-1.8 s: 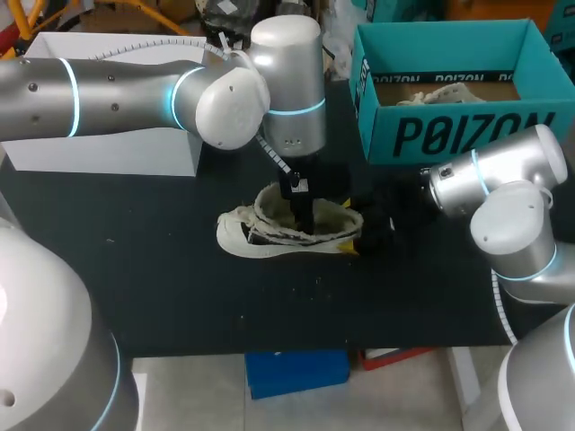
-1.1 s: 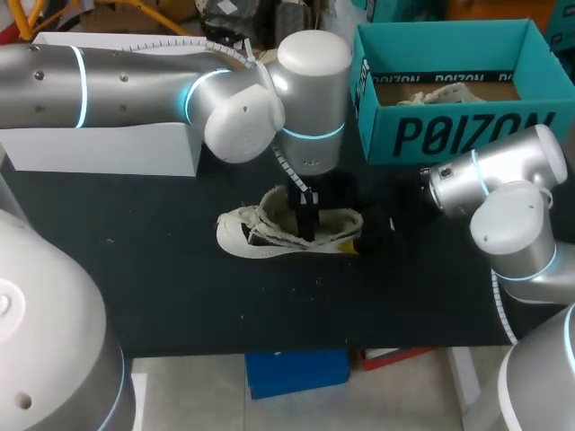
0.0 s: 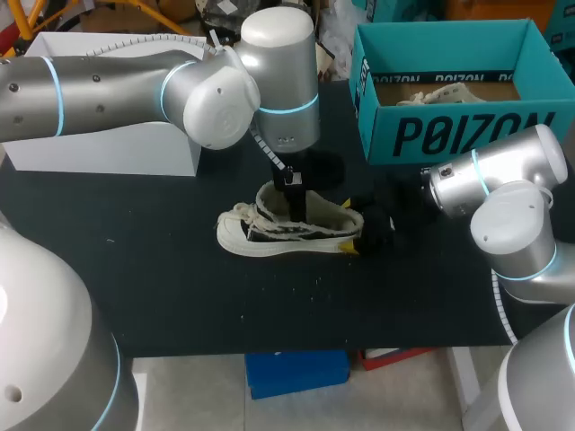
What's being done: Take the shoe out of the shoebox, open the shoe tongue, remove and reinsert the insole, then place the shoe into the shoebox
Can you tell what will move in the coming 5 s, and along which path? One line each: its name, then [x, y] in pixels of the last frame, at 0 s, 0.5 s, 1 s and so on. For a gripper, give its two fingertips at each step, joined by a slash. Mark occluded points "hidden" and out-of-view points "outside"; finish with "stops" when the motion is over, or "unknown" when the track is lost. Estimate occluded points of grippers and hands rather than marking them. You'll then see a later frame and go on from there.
robot's left gripper: [302, 229]/[302, 229] [304, 234]/[304, 234] [310, 244]/[310, 244] [310, 244]/[310, 244] [309, 236]/[310, 247] [305, 237]/[307, 248] [302, 236]/[303, 246] [300, 231]/[301, 238] [298, 229]/[299, 235] [302, 233]/[303, 236] [306, 228]/[306, 229]

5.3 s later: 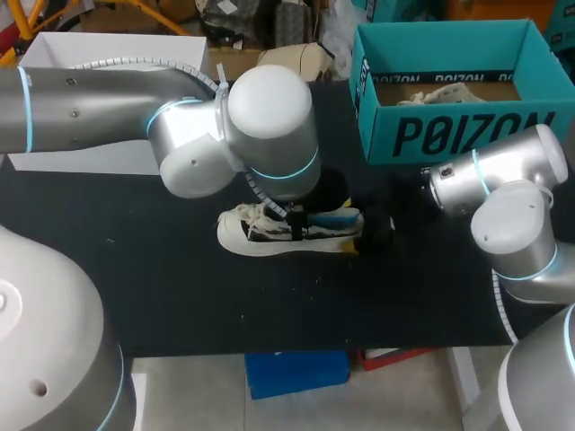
blue and white insole: [296, 225] [301, 227] [301, 227] [304, 226] [311, 223] [322, 221] [349, 182] [347, 179] [361, 167] [365, 149] [370, 128]
robot's left gripper: [304, 224]/[304, 226] [313, 220]/[311, 237] [325, 217]/[322, 236] [341, 215]/[337, 234] [342, 221]/[342, 224] [351, 220]/[351, 223] [376, 166]/[376, 169] [369, 161]/[369, 164] [377, 145]/[377, 148] [369, 112]/[369, 114] [374, 82]/[373, 83]

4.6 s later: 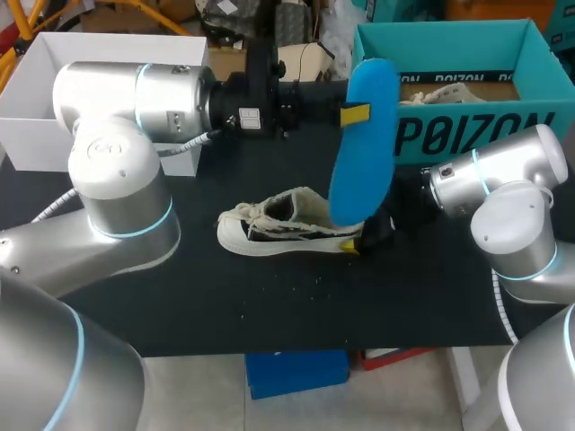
blue and white insole: [365, 145] [372, 124] [378, 102] [381, 93] stops
robot's left gripper: [369, 109]/[369, 111] [375, 73]/[374, 75] [380, 52]/[379, 53] stops
robot's right gripper: [338, 247]/[337, 217] [338, 247]/[337, 217] [338, 247]/[337, 217] [353, 247]/[350, 211] [359, 241]/[355, 207] [352, 238]/[348, 203] [347, 237]/[343, 201] [344, 238]/[339, 203] [336, 233]/[330, 197] [345, 234]/[342, 198] [348, 238]/[346, 204]

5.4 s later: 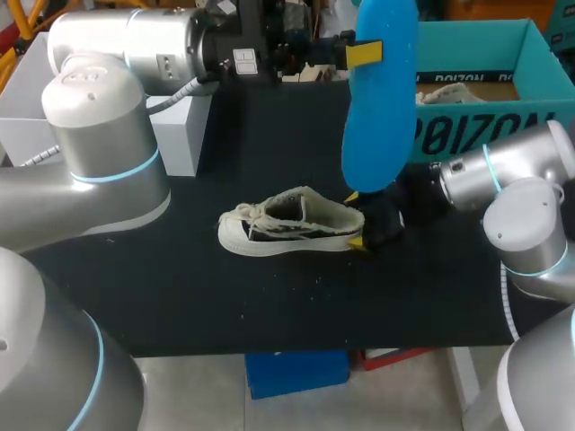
black and white canvas shoe: [290, 224] [290, 224] [290, 224] [290, 224] [290, 224] [290, 224] [290, 224] [293, 216] [309, 171] [325, 127] [325, 136]
robot's right gripper: [346, 244]/[344, 209] [349, 246]/[347, 212] [357, 223]/[352, 186] [339, 221]/[331, 183] [319, 218]/[309, 182] [307, 219]/[297, 186] [302, 220]/[295, 199] [297, 210]/[297, 209] [297, 183]/[297, 182] [334, 109]/[335, 108] [338, 119]/[340, 118]

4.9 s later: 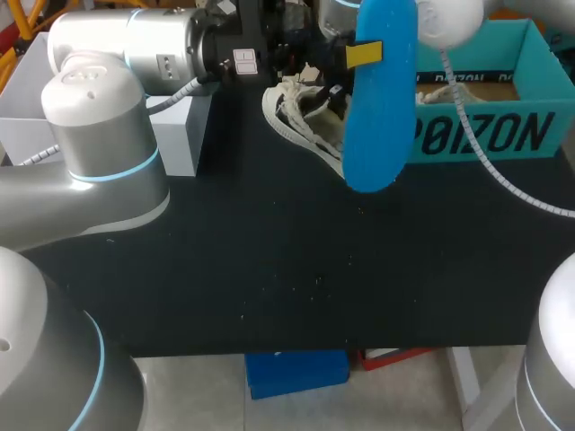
black and white canvas shoe: [325, 131] [324, 154] [316, 170] [305, 182] [293, 194] stops
blue and white insole: [381, 92] [378, 95] [377, 96] [379, 94] [380, 92] [380, 92] [381, 92] [381, 92] [381, 92] [382, 93] [384, 103]
robot's left gripper: [381, 48]/[381, 49] [381, 48]/[381, 49] [374, 56]/[373, 58] [377, 56]/[377, 58] [381, 49]/[380, 51] [381, 49]/[381, 50] [381, 49]/[381, 50] [381, 48]/[381, 50] [381, 48]/[381, 50] [381, 48]/[381, 50] [391, 82]/[390, 85]
robot's right gripper: [338, 116]/[339, 115] [339, 139]/[341, 138] [335, 170]/[337, 170] [315, 181]/[317, 181] [305, 186]/[307, 186] [301, 179]/[315, 179] [298, 153]/[340, 158] [313, 149]/[349, 156] [326, 134]/[354, 152] [342, 120]/[359, 147] [344, 119]/[359, 147]

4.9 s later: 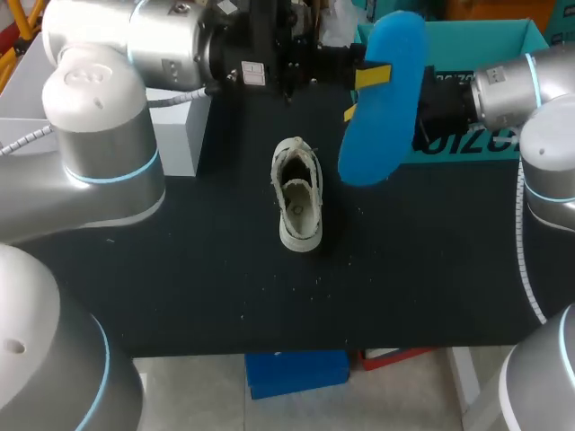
blue and white insole: [385, 101] [381, 114] [385, 136] [404, 196] [401, 216] [378, 238] [351, 263] [326, 276] [309, 243] [297, 212] [293, 196]
robot's left gripper: [390, 69]/[389, 72] [392, 110]/[392, 114] [399, 121]/[399, 125] [416, 209]/[414, 213] [403, 232]/[401, 235] [396, 301]/[395, 302] [356, 329]/[355, 330] [323, 317]/[323, 319] [309, 276]/[309, 277] [294, 246]/[293, 247] [297, 212]/[296, 214]

